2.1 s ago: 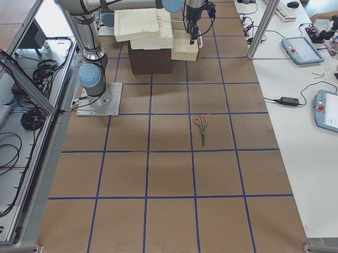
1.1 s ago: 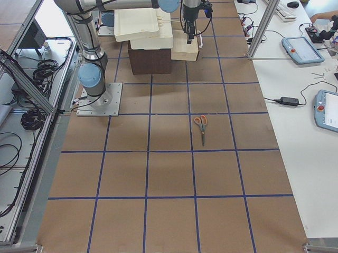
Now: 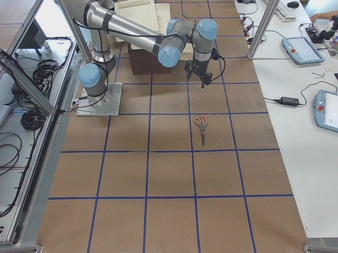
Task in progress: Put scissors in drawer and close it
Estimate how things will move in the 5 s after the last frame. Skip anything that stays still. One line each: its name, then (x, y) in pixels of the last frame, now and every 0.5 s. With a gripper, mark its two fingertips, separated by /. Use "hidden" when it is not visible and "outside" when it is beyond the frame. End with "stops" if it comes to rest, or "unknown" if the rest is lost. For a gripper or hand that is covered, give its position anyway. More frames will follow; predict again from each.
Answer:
orange-handled scissors: (202, 128) (202, 128) (202, 128) (202, 128) (202, 128) (202, 128) (201, 128) (202, 120) (204, 98) (206, 77) (198, 46)
robot's right gripper: (190, 78)/(202, 87) (196, 104)/(211, 110) (197, 119)/(213, 120) (197, 125)/(212, 124) (195, 130)/(210, 128) (195, 130)/(208, 129) (197, 131)/(205, 130) (200, 129)/(205, 129) (206, 114)/(211, 114) (205, 82)/(210, 81) (196, 44)/(201, 43)

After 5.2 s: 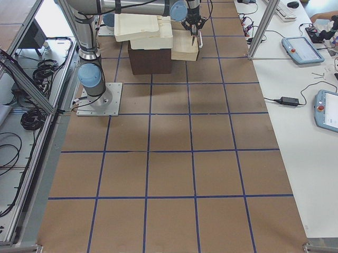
orange-handled scissors: (194, 33) (189, 32) (185, 32) (185, 34) (184, 36) (184, 38) (184, 39) stops
robot's left gripper: outside outside outside outside outside outside/(192, 1) (192, 2)/(193, 6) outside/(192, 4) outside/(191, 4) (187, 2)/(188, 6) (189, 4)/(191, 9)
robot's right gripper: (192, 34)/(197, 34) (185, 31)/(189, 31) (183, 34)/(187, 33) (182, 35)/(186, 35) (181, 38)/(185, 38) (181, 39)/(185, 39) (181, 40)/(186, 40) (183, 33)/(194, 33) (188, 28)/(199, 31) (184, 25)/(193, 32) (181, 26)/(185, 36)

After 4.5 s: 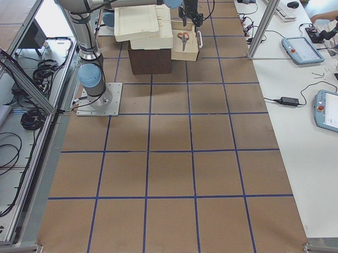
orange-handled scissors: (183, 41) (183, 41) (183, 41) (183, 41) (183, 41) (183, 41) (183, 41) (181, 40) (178, 40) (175, 40) hidden
wooden drawer with white handle: (185, 41) (185, 41) (185, 41) (185, 41) (185, 41) (185, 41) (185, 41) (183, 40) (180, 40) (177, 39) (173, 39)
robot's left gripper: (187, 2)/(188, 6) (190, 5)/(191, 9) (195, 8)/(197, 11) (198, 11)/(200, 13) (200, 16)/(203, 18) (199, 20)/(201, 22) (195, 23)/(198, 25) (193, 23)/(196, 25) (188, 21)/(191, 23) (183, 20)/(186, 22) (179, 20)/(182, 22)
robot's right gripper: (184, 24)/(193, 32) (181, 26)/(184, 36) (183, 31)/(185, 42) stops

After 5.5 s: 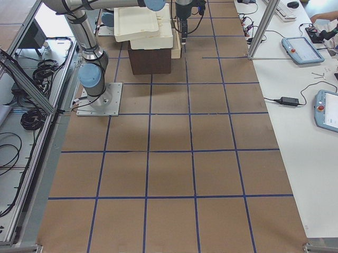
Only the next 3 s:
wooden drawer with white handle: (168, 40) (165, 40) (162, 40) stops
robot's left gripper: (175, 20)/(178, 22) (171, 19)/(175, 22) (168, 19)/(171, 22) (166, 18)/(170, 22) (180, 15)/(182, 18) outside/(187, 0) outside

